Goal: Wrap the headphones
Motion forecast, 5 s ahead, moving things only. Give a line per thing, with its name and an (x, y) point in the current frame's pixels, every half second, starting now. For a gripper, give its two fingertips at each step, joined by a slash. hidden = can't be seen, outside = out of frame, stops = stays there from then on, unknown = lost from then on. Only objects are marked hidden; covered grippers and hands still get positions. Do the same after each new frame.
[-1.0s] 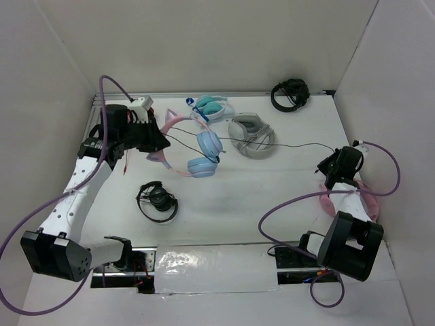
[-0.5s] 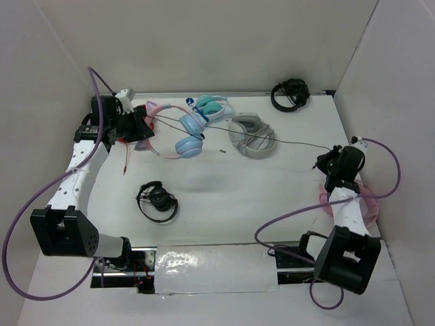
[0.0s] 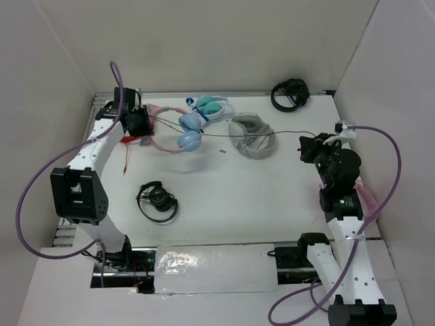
pink and blue cat-ear headphones with black cable: (173, 130) (206, 147) (235, 172) (250, 199) (253, 200) (250, 189) (238, 169) (231, 174) (226, 177) (223, 174) (222, 173)
robot's left gripper: (149, 134)/(154, 133) (186, 140)/(190, 141) (221, 157)/(224, 160) (237, 178)/(240, 182) (241, 177)/(244, 181) (237, 168)/(240, 171) (215, 150)/(218, 153) (208, 166)/(212, 167) (205, 173)/(209, 174) (199, 172)/(202, 173) (199, 172)/(202, 172)
robot's right gripper: (302, 137)/(302, 137) (271, 121)/(271, 121) (248, 109)/(248, 109) (254, 107)/(254, 107) (246, 110)/(246, 110) (245, 137)/(245, 137) (249, 169)/(249, 169) (253, 178)/(253, 178) (250, 190)/(250, 190) (247, 187)/(249, 187) (251, 180)/(257, 181)

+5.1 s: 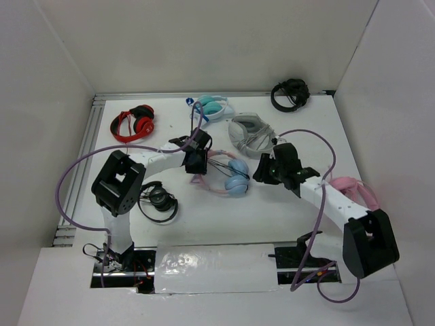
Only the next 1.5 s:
robot's left gripper: (197, 173)/(204, 173) (192, 170)/(210, 171) (174, 172)/(197, 172) (159, 184)/(181, 182)
robot's right gripper: (253, 176)/(261, 177) (255, 165)/(275, 168) (286, 156)/(305, 166) (299, 159)/(316, 172)

